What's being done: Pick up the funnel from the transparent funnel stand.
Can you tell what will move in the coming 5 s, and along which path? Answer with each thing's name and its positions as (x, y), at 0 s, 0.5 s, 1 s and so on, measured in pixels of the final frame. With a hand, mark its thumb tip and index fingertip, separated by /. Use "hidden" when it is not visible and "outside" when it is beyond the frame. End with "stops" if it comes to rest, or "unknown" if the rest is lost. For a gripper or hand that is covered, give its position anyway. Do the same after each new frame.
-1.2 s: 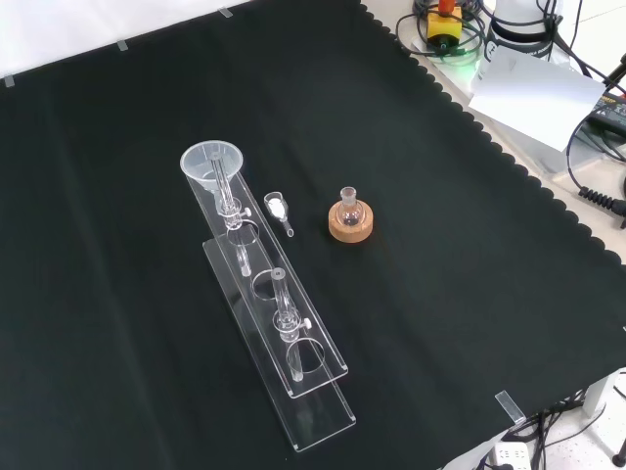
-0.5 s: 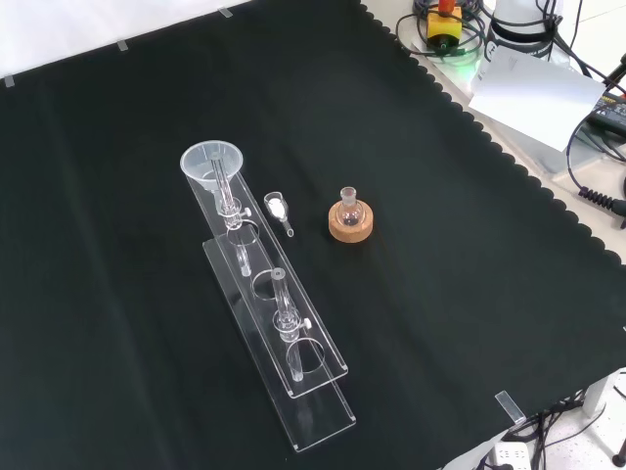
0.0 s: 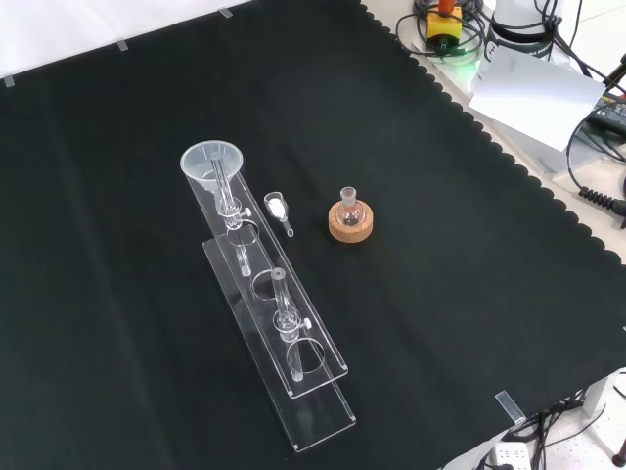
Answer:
white five-fingered robot hand: outside outside (224, 23)/(160, 16) (229, 52)/(158, 44) (237, 100)/(155, 92) (248, 132)/(159, 127) (263, 152)/(167, 155) (268, 160)/(168, 168) (265, 161)/(165, 172) (263, 163)/(162, 177) (262, 165)/(163, 181)

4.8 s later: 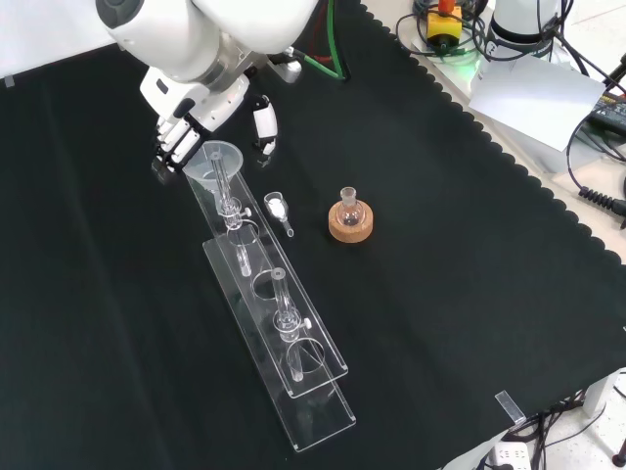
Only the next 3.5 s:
translucent plastic funnel: (212, 167) (212, 167) (213, 167) (211, 145) (208, 122) (217, 99) (244, 76) (271, 52)
white five-fingered robot hand: (262, 164)/(162, 180) (262, 165)/(163, 182) (261, 170)/(165, 188) (259, 150)/(166, 159) (257, 130)/(167, 130) (267, 109)/(178, 103) (293, 84)/(205, 79) (319, 59)/(232, 55)

